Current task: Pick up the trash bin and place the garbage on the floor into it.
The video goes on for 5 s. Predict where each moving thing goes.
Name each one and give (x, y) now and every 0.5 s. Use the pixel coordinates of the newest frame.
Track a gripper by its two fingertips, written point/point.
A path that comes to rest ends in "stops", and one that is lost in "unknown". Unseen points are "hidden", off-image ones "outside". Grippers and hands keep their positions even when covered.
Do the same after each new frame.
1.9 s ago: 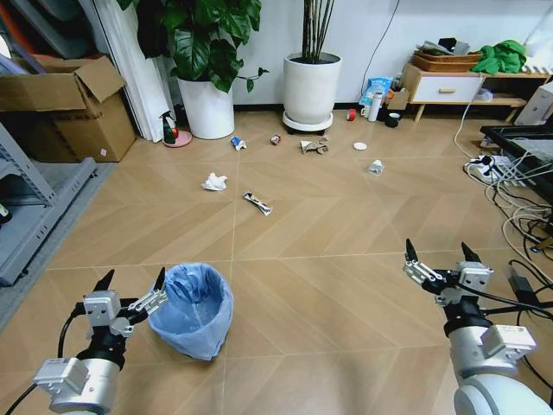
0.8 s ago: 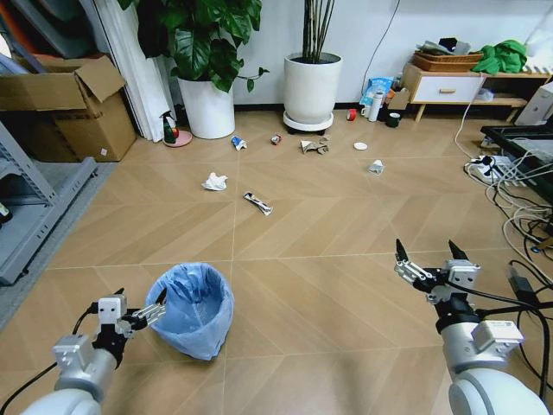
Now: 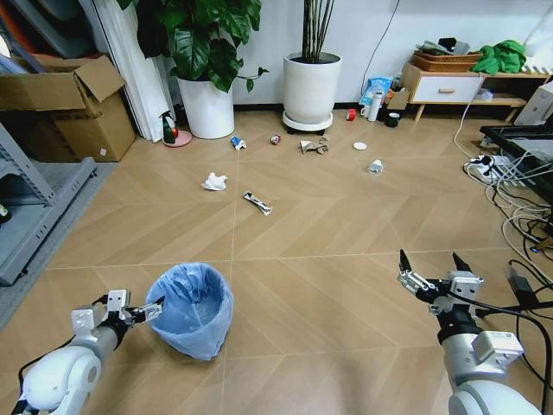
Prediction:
trash bin with blue liner: (191, 310) (191, 312) (190, 314) (189, 317) (187, 298) (185, 281) (183, 275) (185, 273) stops
long black and white wrapper: (257, 203) (257, 203) (257, 203) (257, 203) (257, 203) (257, 203) (257, 205) (260, 216) (267, 230) (275, 248) (287, 275)
crumpled white paper: (214, 182) (214, 182) (214, 182) (214, 182) (214, 182) (214, 183) (214, 183) (214, 193) (218, 205) (224, 220) (231, 242)
crushed blue paper cup: (239, 144) (239, 144) (239, 144) (239, 144) (239, 144) (239, 144) (239, 144) (239, 151) (243, 158) (247, 168) (254, 181)
crushed red can: (276, 139) (276, 139) (276, 139) (276, 139) (276, 139) (276, 139) (276, 140) (278, 147) (283, 154) (289, 163) (298, 175)
robot's left gripper: (132, 302)/(164, 300) (141, 301)/(170, 298) (151, 301)/(169, 300) (158, 304)/(160, 304) (151, 295)/(151, 295) (138, 275)/(138, 275) (140, 271)/(140, 271) (141, 270)/(141, 270) (142, 269)/(142, 268) stops
robot's right gripper: (451, 256)/(405, 253) (451, 258)/(406, 255) (452, 259)/(407, 256) (451, 259)/(406, 256) (449, 255)/(405, 251) (448, 249)/(403, 248) (444, 251)/(399, 251) (444, 251)/(399, 251) (441, 251)/(397, 251) stops

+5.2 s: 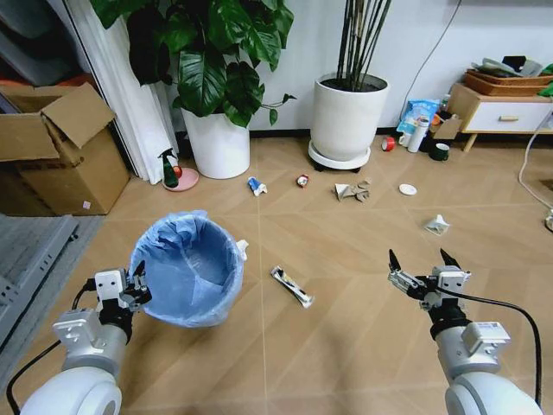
trash bin with blue liner: (186, 269) (183, 266) (180, 266) (175, 265) (174, 262) (175, 262) (177, 263) (178, 263) (181, 267) (196, 285) (212, 275)
long black and white wrapper: (292, 287) (307, 321) (306, 321) (306, 322) (306, 322) (306, 322) (306, 321) (305, 321) (308, 287) (277, 197) (222, 222)
crumpled white paper: (234, 251) (241, 278) (240, 279) (240, 279) (240, 279) (240, 279) (240, 279) (240, 279) (240, 279) (240, 279) hidden
crushed blue paper cup: (257, 187) (264, 202) stops
crushed red can: (302, 181) (313, 195) stops
robot's left gripper: (143, 265)/(143, 265) (140, 263)/(140, 263) (139, 257)/(139, 257) (130, 261)/(130, 261) (130, 258)/(130, 258) (131, 259)/(131, 259) (134, 259)/(134, 259) (135, 259)/(136, 259) (140, 262)/(140, 262) (161, 276)/(161, 276) (180, 264)/(180, 264)
robot's right gripper: (438, 251)/(394, 252) (431, 252)/(388, 254) (386, 257)/(354, 267) (326, 298)/(305, 313) (305, 307)/(285, 321) (314, 312)/(293, 326) (308, 319)/(296, 327) (305, 322)/(303, 323) (307, 285)/(306, 285) (273, 200)/(273, 200) (202, 223)/(202, 223)

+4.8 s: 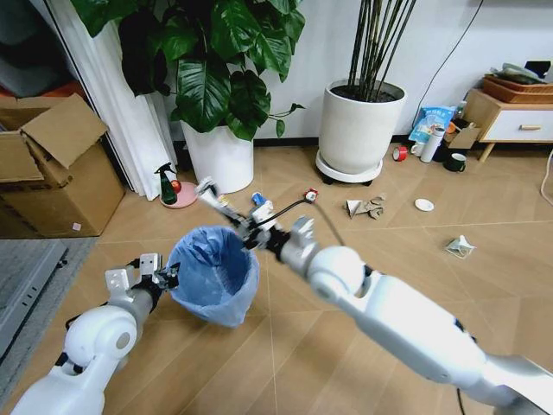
trash bin with blue liner: (213, 275) (211, 274) (204, 274) (192, 273) (190, 272) (191, 271) (192, 271) (193, 270) (191, 267) (188, 263) (188, 261)
long black and white wrapper: (226, 211) (215, 238) (205, 271) (199, 297) (197, 296) (199, 296) (201, 295) (201, 294) (199, 292) (197, 289) (197, 287)
crumpled white paper: hidden hidden hidden (240, 279) (241, 281) (248, 289) (261, 304) (268, 315) (271, 321) stops
crushed blue paper cup: (264, 203) (264, 203) (264, 203) (264, 203) (264, 204) (269, 208) (280, 216) (284, 222) stops
crushed red can: (312, 196) (312, 196) (312, 196) (312, 196) (313, 197) (319, 201) (330, 208) (335, 213) stops
robot's left gripper: (178, 266)/(178, 266) (176, 264)/(177, 264) (172, 264)/(172, 264) (150, 264)/(151, 264) (151, 263)/(151, 263) (152, 262)/(152, 262) (153, 261)/(153, 261) (153, 261)/(154, 261) (150, 258)/(150, 258) (146, 255)/(147, 255) (148, 253)/(148, 253)
robot's right gripper: (229, 216)/(229, 216) (199, 235)/(196, 238) (209, 226)/(190, 241) (274, 202)/(246, 217) (324, 229)/(297, 242) (328, 237)/(301, 250) (324, 241)/(298, 254) (314, 267)/(290, 282) (279, 310)/(258, 327) (274, 312)/(253, 327) (277, 313)/(258, 325)

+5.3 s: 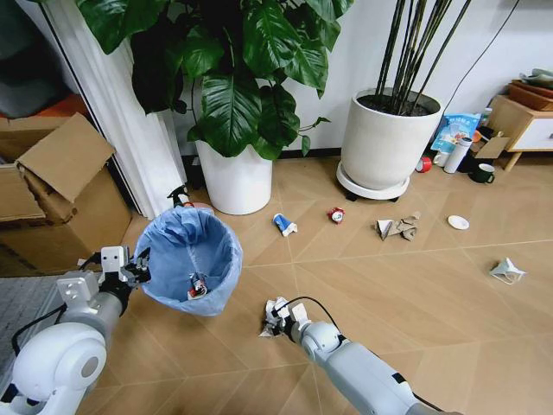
trash bin with blue liner: (188, 260) (190, 262) (199, 268) (207, 274) (210, 275) (210, 272) (205, 270) (202, 270) (203, 273) (206, 277) (208, 281)
long black and white wrapper: (197, 286) (200, 288) (206, 293) (212, 299) (214, 299) (213, 296) (208, 293) (206, 295) (207, 298) (210, 302) (212, 306)
crumpled white paper: (275, 317) (284, 311) (259, 271) (234, 230) (216, 237) (202, 276) (209, 268) (206, 268) (206, 270) (209, 274) (210, 278)
crushed blue paper cup: (285, 225) (285, 225) (285, 225) (285, 225) (285, 225) (285, 225) (284, 225) (284, 227) (286, 238) (288, 254) (290, 274)
crushed red can: (336, 215) (336, 215) (336, 215) (336, 215) (336, 215) (336, 215) (336, 215) (336, 217) (340, 228) (345, 243) (351, 261)
robot's left gripper: (148, 251)/(148, 251) (151, 253)/(151, 253) (162, 261)/(162, 261) (173, 263)/(173, 263) (175, 261)/(176, 261) (174, 259)/(174, 259) (165, 257)/(165, 257) (161, 258)/(161, 258) (165, 260)/(165, 260) (168, 264)/(168, 264) (169, 273)/(170, 273)
robot's right gripper: (274, 315)/(263, 322) (278, 311)/(278, 311) (299, 247)/(299, 247) (248, 198)/(248, 198) (203, 247)/(201, 249) (211, 233)/(192, 246) (310, 208)/(281, 217) (369, 227)/(339, 233) (382, 242)/(351, 249) (383, 246)/(352, 253) (377, 251)/(347, 259)

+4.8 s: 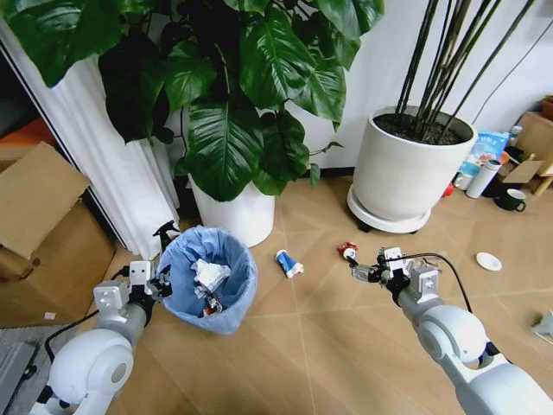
trash bin with blue liner: (207, 279) (208, 284) (208, 289) (205, 289) (205, 289) (204, 286) (206, 286) (211, 293) (217, 299) (222, 299) (228, 298)
long black and white wrapper: (212, 304) (212, 309) (212, 315) (211, 316) (211, 315) (210, 313) (212, 313) (216, 318) (219, 324) (225, 322) (230, 321)
crumpled white paper: (210, 277) (210, 281) (210, 286) (209, 285) (208, 285) (208, 283) (210, 283) (215, 290) (219, 297) (224, 296) (229, 295)
crushed blue paper cup: (289, 264) (292, 289) (292, 290) (292, 290) (292, 290) (292, 290) (295, 282) (303, 261) (310, 241) (273, 246) (235, 252)
crushed red can: (348, 252) (356, 274) (357, 276) (357, 276) (357, 276) (357, 276) (357, 276) hidden hidden hidden (357, 276)
robot's left gripper: (169, 268)/(169, 268) (170, 272)/(170, 272) (169, 278)/(169, 278) (166, 278)/(166, 278) (165, 277)/(165, 277) (165, 274)/(165, 274) (165, 272)/(165, 272) (166, 274)/(166, 274) (180, 286)/(180, 286) (192, 284)/(192, 284) (193, 282)/(193, 282)
robot's right gripper: (380, 249)/(350, 256) (373, 254)/(344, 262) (346, 267)/(322, 278) (297, 280)/(277, 293) (296, 284)/(277, 296) (295, 289)/(284, 296) (292, 292)/(291, 293) (293, 289)/(293, 290) (309, 240)/(308, 241) (256, 238)/(256, 238) (240, 257)/(231, 265)

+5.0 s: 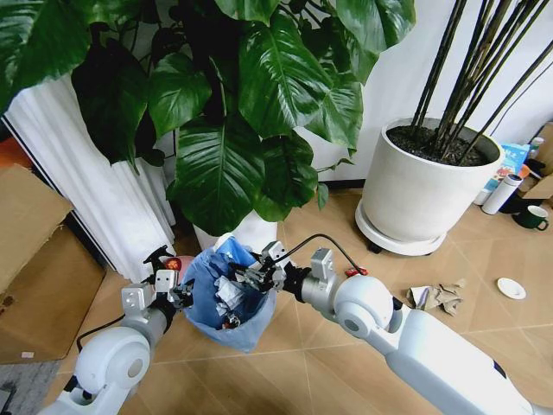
crushed blue paper cup: (235, 252) (239, 269) (244, 287) (247, 298) stops
crushed red can: (357, 276) (356, 276) (356, 276) (349, 277) (330, 277) (317, 277) (312, 277) stops
robot's right gripper: (240, 257)/(231, 265) (247, 252)/(224, 275) (293, 231)/(266, 248) (344, 241)/(318, 254) (350, 248)/(324, 260) (356, 251)/(330, 262) (344, 266)/(322, 278) (316, 270)/(296, 282) (318, 272)/(298, 282) (314, 277)/(301, 284) (313, 279)/(304, 284)

